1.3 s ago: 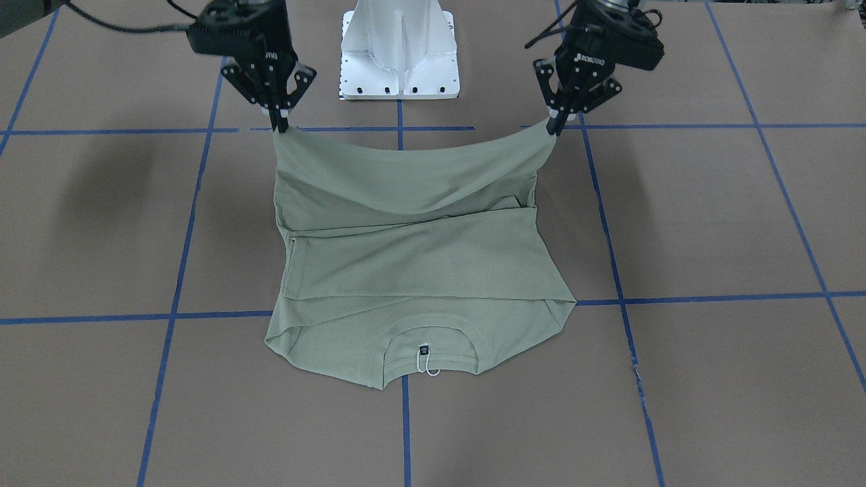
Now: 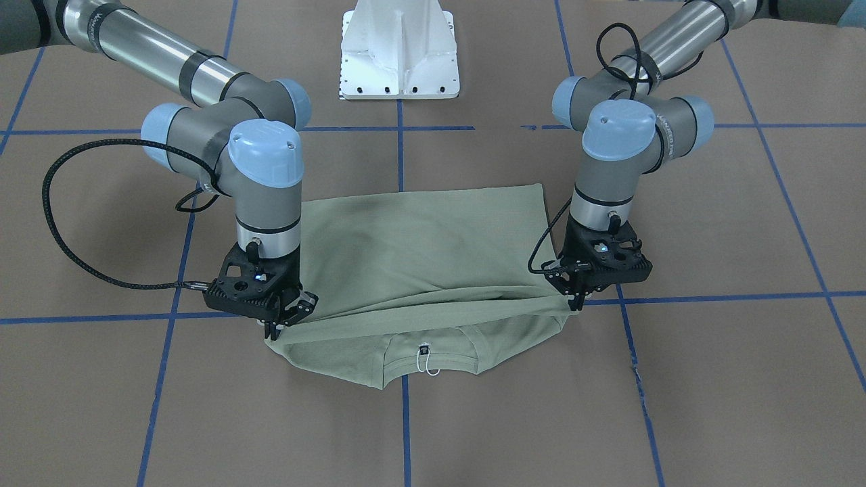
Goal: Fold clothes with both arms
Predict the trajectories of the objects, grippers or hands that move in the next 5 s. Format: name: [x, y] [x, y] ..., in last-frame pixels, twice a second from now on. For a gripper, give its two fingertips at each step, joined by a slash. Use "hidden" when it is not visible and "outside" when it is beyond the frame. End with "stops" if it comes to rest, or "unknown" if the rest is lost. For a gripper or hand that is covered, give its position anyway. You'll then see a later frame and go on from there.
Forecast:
green T-shirt: [417, 281] [417, 281] [417, 281] [417, 281] [417, 281] [417, 281] [417, 281] [420, 281] [436, 292] [468, 315] [500, 338]
robot's left gripper: [575, 306]/[574, 306] [578, 310]/[576, 310] [582, 295]/[546, 291] [595, 241]/[545, 232] [565, 203]/[529, 199] [549, 198]/[524, 198] [538, 196]/[525, 195] [533, 193]/[533, 193] [592, 227]/[591, 227] [649, 347]/[648, 347] [676, 429]/[672, 428]
robot's right gripper: [275, 334]/[273, 334] [267, 343]/[266, 343] [289, 335]/[255, 330] [293, 310]/[235, 309] [294, 308]/[235, 306] [295, 307]/[236, 306] [294, 308]/[235, 306] [293, 308]/[234, 306] [295, 306]/[237, 305] [299, 303]/[241, 302] [309, 299]/[252, 297]

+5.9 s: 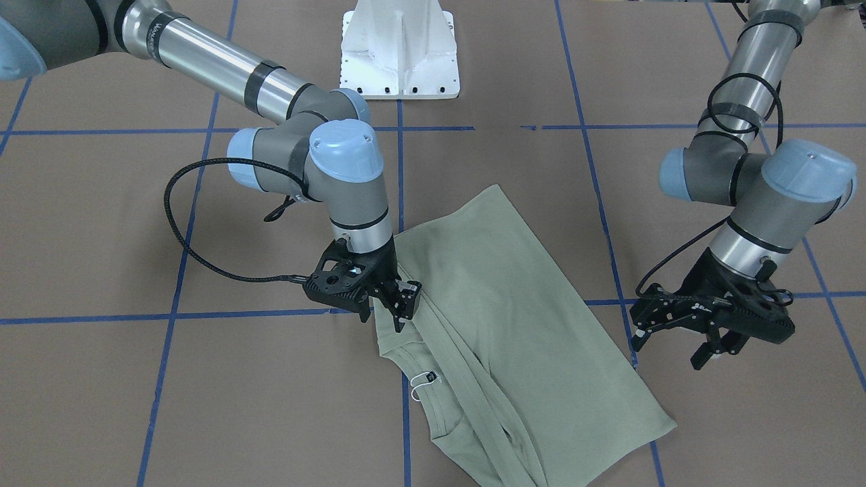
green T-shirt: [510, 345] [510, 345] [510, 345] [499, 338] [475, 325] [452, 311] [438, 300] [428, 289] [419, 280] stops
robot's left gripper: [691, 365]/[636, 347] [678, 357]/[624, 340] [672, 354]/[619, 338] [671, 354]/[618, 338] [669, 353]/[616, 337] [662, 351]/[610, 334] [654, 347]/[602, 331] [605, 294]/[559, 277] [581, 199]/[542, 183] [579, 182]/[541, 165] [578, 181]/[540, 164]
robot's right gripper: [399, 328]/[367, 319] [402, 313]/[372, 305] [396, 308]/[369, 300] [390, 306]/[370, 301] [378, 300]/[378, 300] [348, 234]/[347, 234] [338, 172]/[338, 172] [354, 155]/[327, 152] [365, 138]/[323, 135] [376, 139]/[330, 141] [365, 151]/[336, 157]

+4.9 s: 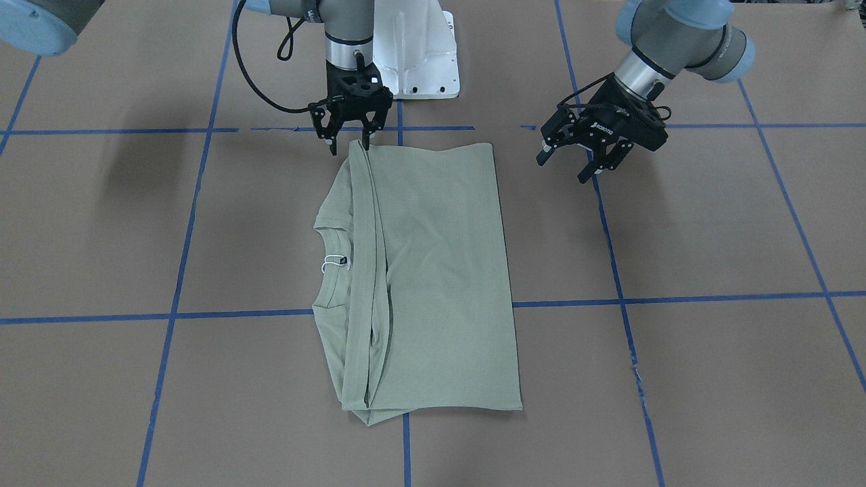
robot's left gripper: [578, 181]/[540, 164] [578, 181]/[540, 164] [577, 181]/[539, 163] [576, 180]/[538, 162] [575, 178]/[537, 160] [574, 178]/[536, 160] [572, 176]/[534, 158] [541, 159]/[507, 148] [512, 141]/[485, 139] [487, 142]/[463, 142] [483, 143]/[458, 143]
robot's right gripper: [366, 148]/[334, 153] [370, 148]/[346, 154] [370, 148]/[350, 154] [360, 153]/[360, 153] [333, 155]/[333, 155] [324, 140]/[320, 139] [363, 135]/[325, 135] [370, 139]/[332, 140] [354, 160]/[322, 154] stops

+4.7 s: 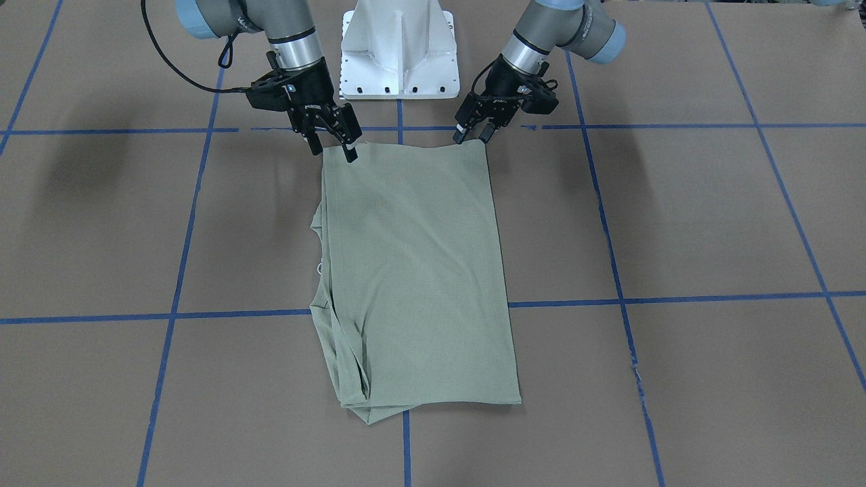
robot's right gripper: [352, 162]/[320, 155] [351, 162]/[319, 156] [350, 163]/[318, 157] [349, 164]/[318, 157] [349, 160]/[323, 153] [354, 149]/[326, 140] [362, 157]/[334, 147] [362, 160]/[335, 151] [361, 162]/[338, 155] [362, 163]/[341, 156] [361, 161]/[355, 160]

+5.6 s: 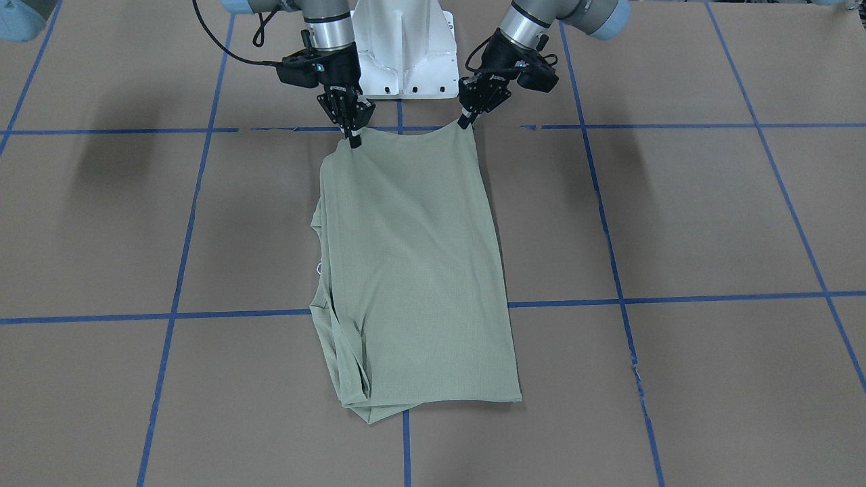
green T-shirt: [414, 272] [411, 231] [407, 193] [407, 208] [406, 224] [406, 238] [406, 246] [404, 250] stops
robot's left gripper: [463, 127]/[462, 127] [466, 46]/[465, 46] [471, 63]/[470, 63] [490, 101]/[489, 100] [485, 153]/[484, 152] [482, 212]/[480, 212] [489, 260]/[488, 260] [492, 272]/[487, 272] [525, 265]/[482, 260] [538, 261]/[487, 253] [538, 259]/[487, 250]
robot's right gripper: [356, 146]/[354, 145] [342, 69]/[340, 69] [350, 114]/[348, 113] [343, 177]/[341, 176] [342, 188]/[340, 187] [358, 238]/[355, 237] [358, 275]/[356, 274] [355, 281]/[349, 279] [394, 270]/[353, 259] [409, 245]/[362, 240] [371, 294]/[323, 284]

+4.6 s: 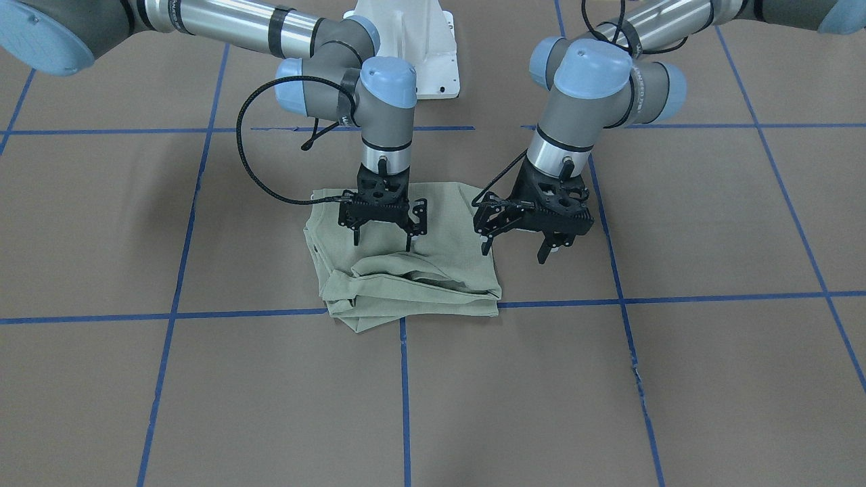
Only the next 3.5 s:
robot's left gripper: [538, 260]/[487, 252] [539, 257]/[487, 248] [549, 252]/[498, 243] [674, 254]/[618, 238] outside/[825, 209] outside outside outside
robot's right gripper: [406, 249]/[359, 244] [357, 310]/[308, 299] [283, 365]/[226, 354] [165, 331]/[97, 339] outside outside outside outside

